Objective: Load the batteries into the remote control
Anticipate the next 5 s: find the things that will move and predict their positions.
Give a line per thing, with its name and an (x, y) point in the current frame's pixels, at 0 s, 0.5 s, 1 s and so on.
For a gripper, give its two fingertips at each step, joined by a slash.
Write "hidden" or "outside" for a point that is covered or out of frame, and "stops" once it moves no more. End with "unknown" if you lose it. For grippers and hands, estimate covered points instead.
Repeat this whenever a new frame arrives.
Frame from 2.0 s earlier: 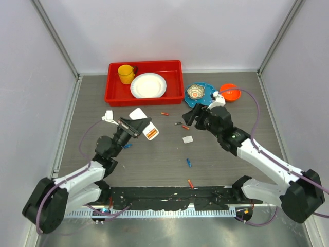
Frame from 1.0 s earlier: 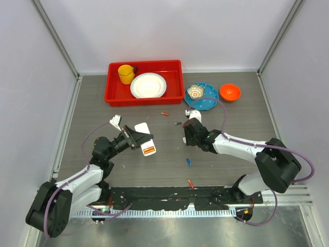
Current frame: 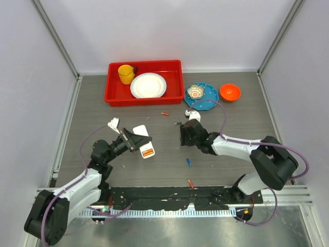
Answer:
robot's right gripper: (181, 139)/(190, 138) (181, 142)/(190, 140) (181, 142)/(191, 140) (182, 140)/(192, 139) (182, 142)/(192, 141) (183, 143)/(193, 142) (183, 145)/(194, 143) (187, 145)/(196, 144) (192, 144)/(194, 144) (193, 142)/(193, 142) (188, 145)/(196, 144)

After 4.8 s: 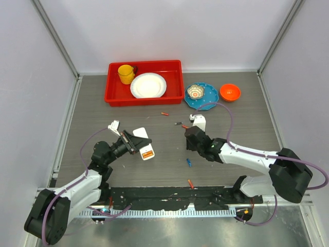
white battery cover: hidden hidden hidden (198, 146) (198, 146) (198, 146) (198, 146) (197, 147) (194, 150) hidden (190, 151)
robot's right gripper: (188, 142)/(195, 141) (194, 144)/(202, 144) (198, 148)/(208, 149) (199, 143)/(209, 145) (199, 146)/(208, 148) (198, 146)/(208, 148) (198, 146)/(208, 148) (198, 148)/(207, 149) (194, 149)/(202, 148) (196, 148)/(198, 148) (197, 150)/(198, 150)

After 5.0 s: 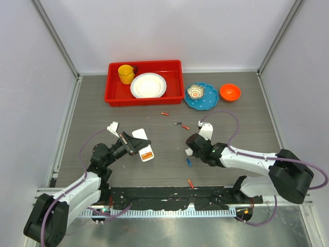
robot's right gripper: (197, 149)/(197, 149) (191, 149)/(200, 149) (190, 152)/(201, 152) (192, 152)/(202, 152) (193, 154)/(203, 153) (195, 152)/(198, 152) (194, 150)/(199, 150) (195, 149)/(203, 149) (187, 150)/(196, 149) (185, 151)/(195, 150) (186, 153)/(196, 152)

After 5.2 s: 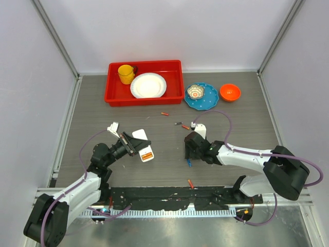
robot's right gripper: (187, 153)/(197, 153) (191, 151)/(194, 151) (195, 151)/(196, 151) (185, 148)/(193, 145) (179, 146)/(191, 142) (177, 138)/(188, 135) (185, 140)/(188, 139) (185, 136)/(195, 133) (189, 137)/(199, 135) (188, 141)/(198, 139) (181, 144)/(190, 141)

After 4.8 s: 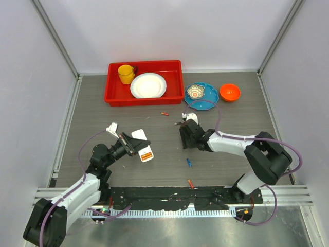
white battery cover: hidden hidden (178, 140) hidden hidden (199, 141) (199, 141) (198, 141) (195, 138) (193, 135) hidden
robot's right gripper: (185, 143)/(194, 141) (179, 143)/(187, 140) (177, 139)/(179, 138) (182, 140)/(183, 140) (202, 133)/(203, 133) (195, 140)/(201, 136) (201, 135)/(209, 134) (205, 143)/(206, 143) (197, 143)/(197, 143) (190, 139)/(200, 138) (187, 137)/(202, 136)

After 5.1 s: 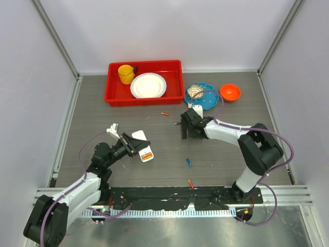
white remote control: (143, 146) (143, 146) (142, 146) (142, 146) (142, 146) (143, 146) (146, 144) (151, 140) (157, 136) stops
white battery cover: hidden hidden hidden hidden hidden hidden hidden hidden (175, 147) (168, 150) (167, 148)
robot's left gripper: (149, 142)/(149, 141) (149, 142)/(149, 141) (149, 142)/(149, 141) (148, 142)/(149, 141) (148, 142)/(149, 141) (148, 142)/(149, 141) (152, 141)/(152, 140) (163, 138)/(164, 137) (163, 132)/(164, 131) stops
robot's right gripper: (187, 136)/(202, 135) (186, 135)/(200, 134) (187, 138)/(201, 136) (190, 137)/(200, 136) (189, 137)/(201, 136) (191, 137)/(200, 136) (178, 137)/(188, 134) (174, 144)/(183, 139) (170, 150)/(179, 145) (164, 153)/(173, 148) (163, 152)/(171, 146)

